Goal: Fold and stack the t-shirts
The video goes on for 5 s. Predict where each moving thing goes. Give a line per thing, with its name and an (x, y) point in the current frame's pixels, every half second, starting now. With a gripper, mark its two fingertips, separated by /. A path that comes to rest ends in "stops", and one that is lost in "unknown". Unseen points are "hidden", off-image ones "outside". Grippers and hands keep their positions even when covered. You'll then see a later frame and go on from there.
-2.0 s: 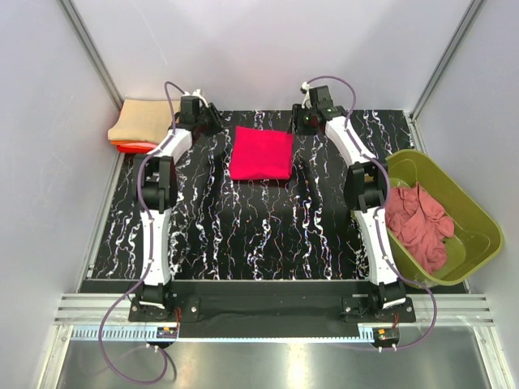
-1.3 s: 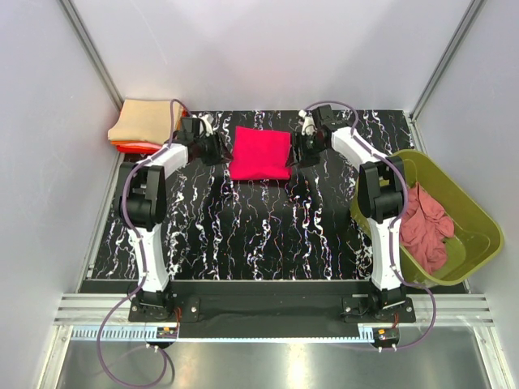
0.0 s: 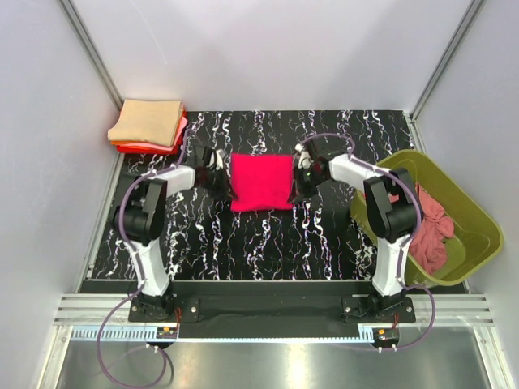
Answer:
folded red t-shirt: (262, 182) (256, 206) (256, 206) (256, 201) (256, 197) (255, 194) stops
robot's left gripper: (237, 198)/(237, 198) (227, 212)/(231, 211) (240, 187)/(244, 186) (240, 173)/(244, 172) (237, 163)/(242, 162) (237, 190)/(242, 189) (236, 185)/(240, 184) (237, 184)/(241, 182) (227, 169)/(237, 167) (231, 173)/(234, 172) (234, 164)/(237, 163)
robot's right gripper: (289, 203)/(289, 203) (282, 216)/(294, 215) (276, 185)/(283, 184) (278, 171)/(287, 170) (284, 187)/(284, 187) (263, 216)/(263, 216) (270, 208)/(270, 208) (281, 217)/(281, 217) (284, 216)/(284, 216) (285, 210)/(285, 210) (281, 210)/(281, 210)

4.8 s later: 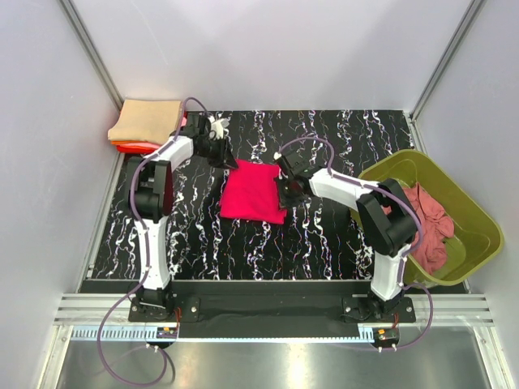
folded red t-shirt: (253, 191) (253, 191) (255, 190) (255, 190) (255, 190) (258, 192) (258, 194) (255, 194) (226, 178) (190, 142) (166, 124)
robot's left gripper: (235, 167)/(237, 167) (232, 161)/(237, 160) (224, 161)/(232, 159) (225, 178)/(234, 175) (230, 177)/(238, 174) (239, 179)/(240, 178) (244, 181)/(244, 181) (235, 183)/(235, 183) (210, 161)/(210, 161) (180, 118)/(180, 118) (153, 101)/(153, 101)
robot's right gripper: (281, 209)/(281, 209) (281, 208)/(281, 208) (281, 200)/(288, 198) (280, 194)/(291, 191) (281, 193)/(291, 191) (283, 192)/(293, 190) (284, 194)/(294, 191) (285, 195)/(296, 193) (286, 194)/(297, 191) (282, 192)/(292, 188) (284, 187)/(294, 183)

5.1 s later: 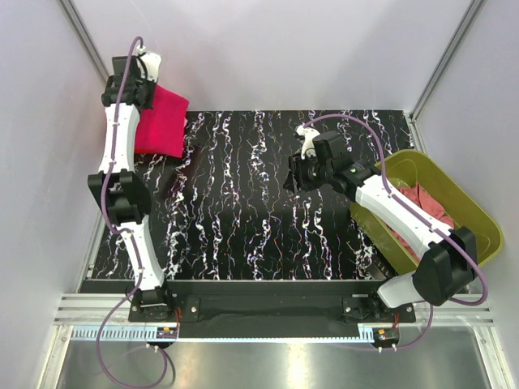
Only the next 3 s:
folded red t-shirt: (160, 121) (157, 118) (152, 119) (148, 120) stops
robot's left gripper: (144, 100)/(144, 100) (131, 92)/(131, 92) (124, 99)/(124, 99) (108, 108)/(126, 107) (112, 98)/(139, 91) (214, 141)/(236, 143) (223, 167)/(241, 178)
robot's right gripper: (284, 186)/(295, 182) (285, 187)/(296, 183) (287, 187)/(298, 183) (288, 188)/(299, 184) (288, 187)/(299, 184) (288, 182)/(313, 179) (309, 167)/(336, 171)

